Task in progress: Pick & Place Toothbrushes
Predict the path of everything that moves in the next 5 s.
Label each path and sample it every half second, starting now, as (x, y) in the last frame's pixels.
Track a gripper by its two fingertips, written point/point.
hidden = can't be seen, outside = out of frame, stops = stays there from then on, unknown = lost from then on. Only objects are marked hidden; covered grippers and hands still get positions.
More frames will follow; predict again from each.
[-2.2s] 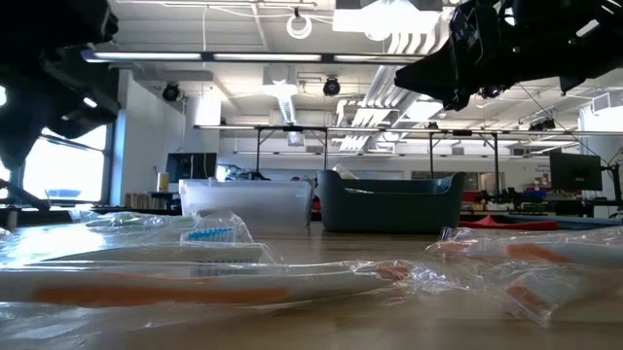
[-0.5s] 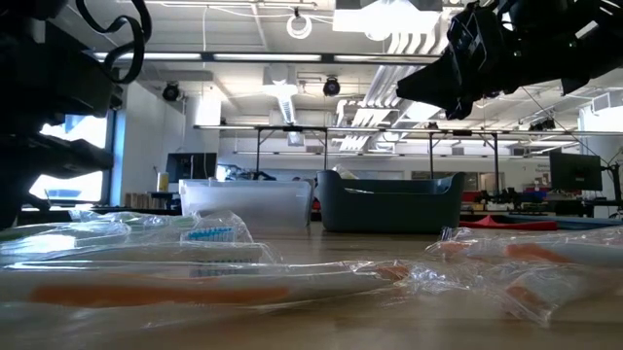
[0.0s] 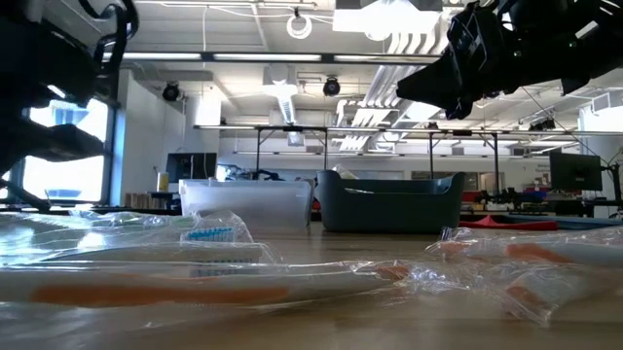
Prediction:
green toothbrush in plastic wrapper: (29, 227) (70, 189) (166, 139) (250, 101) (283, 102) (317, 104) (336, 93) stops
robot's left gripper: outside (42, 193)/(33, 192) (162, 130)/(158, 128) (249, 111)/(248, 110) (306, 101)/(306, 99) (331, 112)/(331, 110) (340, 96)/(340, 93) stops
robot's right gripper: (397, 87)/(396, 92) (397, 87)/(397, 93) (398, 89)/(397, 95) (398, 87)/(397, 93) (395, 72)/(394, 79) (385, 77)/(386, 86) (355, 70)/(357, 82) (327, 71)/(329, 83) (328, 76)/(328, 79) stops

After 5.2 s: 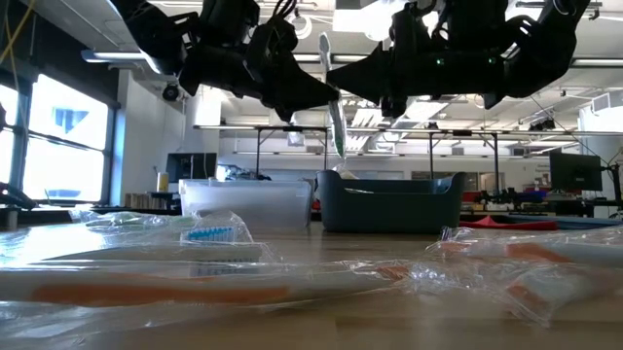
green toothbrush in plastic wrapper: (334, 96) (335, 96) (334, 97) (334, 97) (333, 99) (333, 103) (333, 106) (346, 111) (392, 140) (398, 151) (399, 162)
robot's left gripper: (339, 97)/(339, 95) (340, 99)/(340, 97) (339, 100)/(339, 98) (340, 101)/(340, 94) (339, 104)/(339, 95) (337, 108)/(336, 100) (334, 113)/(334, 106) (322, 110)/(319, 102) (321, 103)/(318, 95) (322, 100)/(320, 91) (323, 97)/(321, 88)
robot's right gripper: (328, 77)/(328, 78) (328, 77)/(328, 77) (328, 77)/(328, 77) (328, 76)/(328, 77) (328, 77)/(328, 77) (328, 79)/(329, 79) (330, 86)/(330, 86) (342, 92)/(342, 92) (382, 121)/(382, 121) (387, 138)/(387, 138) (390, 150)/(390, 150)

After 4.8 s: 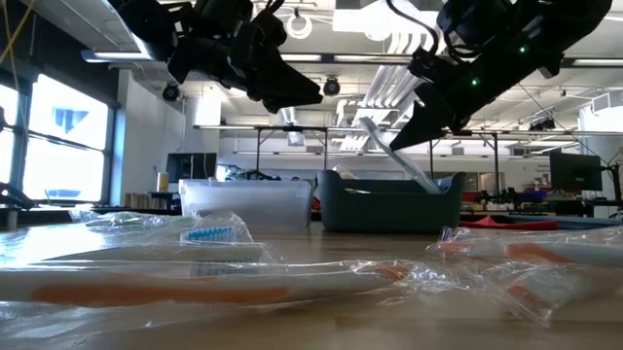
green toothbrush in plastic wrapper: (400, 158) (397, 166) (380, 190) stops
robot's left gripper: (322, 99)/(320, 90) (323, 97)/(321, 88) (321, 103)/(319, 94) (320, 105)/(318, 95) (320, 105)/(319, 93) (320, 106)/(319, 92) (320, 108)/(322, 94) (290, 93)/(292, 82) (226, 96)/(224, 86) (211, 102)/(206, 94) (214, 91)/(209, 82)
robot's right gripper: (391, 148)/(391, 148) (388, 153)/(389, 153) (380, 138)/(382, 139) (370, 106)/(370, 107) (367, 99)/(367, 99) (367, 99)/(367, 100) (367, 100)/(367, 100) (369, 105)/(369, 105) (369, 106)/(369, 106) (369, 105)/(369, 105) (365, 69)/(365, 69)

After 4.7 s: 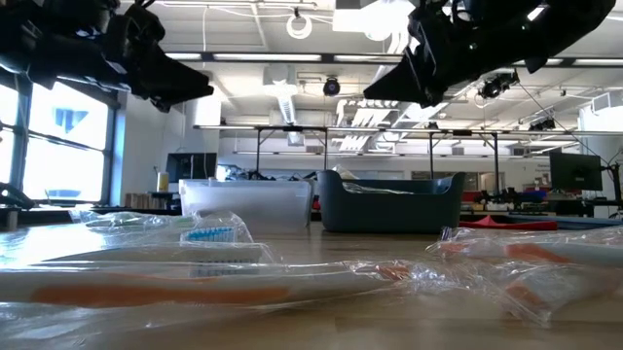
orange toothbrush in plastic wrapper: (557, 240) (557, 240) (557, 240) (557, 240) (557, 240) (559, 240) (562, 240) (568, 240) (563, 229) (507, 176) (450, 122)
orange toothbrush in plastic wrapper: (545, 251) (545, 251) (545, 251) (545, 251) (545, 251) (546, 251) (549, 252) (556, 251) (564, 250) stops
orange toothbrush in plastic wrapper: (567, 288) (567, 288) (567, 288) (567, 288) (567, 288) (568, 288) (570, 288) (585, 288) (600, 289) stops
robot's left gripper: (214, 90)/(210, 81) (214, 91)/(209, 82) (213, 96)/(208, 87) (211, 101)/(206, 91) (210, 105)/(205, 95) (209, 108)/(204, 98) stops
robot's right gripper: (364, 94)/(364, 94) (372, 37)/(372, 37) (443, 58)/(443, 59) (526, 168)/(526, 168) (521, 201)/(523, 211) (499, 199)/(504, 208) (512, 244)/(515, 248) (521, 249)/(522, 252) (528, 250)/(528, 251) (461, 147)/(461, 149) (402, 70)/(402, 71)

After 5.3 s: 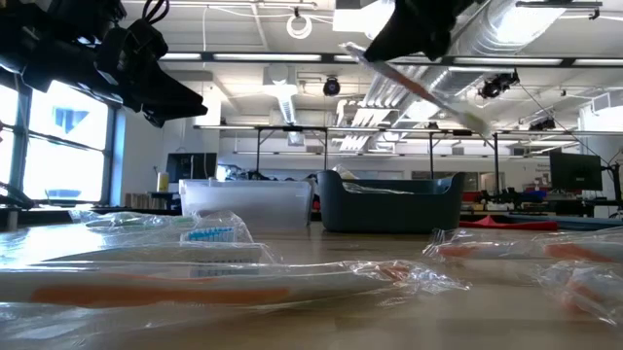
orange toothbrush in plastic wrapper: (417, 90) (366, 92) (361, 130) (359, 157) (362, 166) (363, 174) (364, 179) stops
robot's right gripper: (368, 60)/(368, 60) (337, 61)/(338, 62) (335, 100)/(335, 100) (342, 148)/(342, 148) (348, 155)/(348, 155) (353, 163)/(354, 163) (348, 162)/(350, 161) (343, 132)/(346, 130) (352, 89)/(353, 89) (365, 64)/(365, 65) (389, 45)/(389, 48)

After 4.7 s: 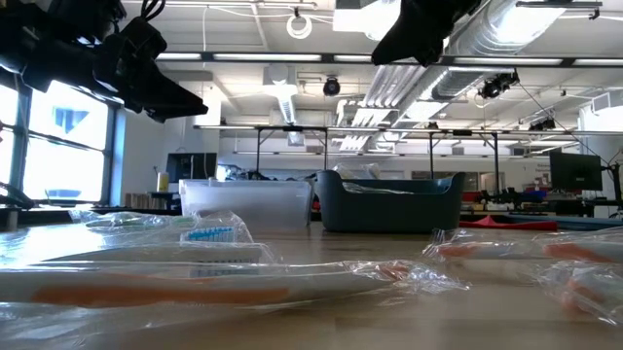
orange toothbrush in plastic wrapper: (567, 251) (567, 251) (567, 251) (567, 251) (567, 251) (567, 251) (567, 251) (567, 252) (570, 256) (567, 256) (547, 252)
orange toothbrush in plastic wrapper: (605, 289) (605, 289) (605, 289) (605, 289) (605, 289) (605, 289) (605, 289) (608, 290) (619, 295) (619, 296) (607, 297)
robot's right gripper: (373, 59)/(373, 61) (402, 33)/(402, 37) (444, 4)/(443, 11) (456, 89)/(454, 99) (492, 151)/(489, 167) (556, 201)/(542, 213) (531, 196)/(520, 207) (527, 192)/(516, 203) (547, 252)/(534, 255) (525, 244)/(516, 249) (477, 235)/(477, 244)

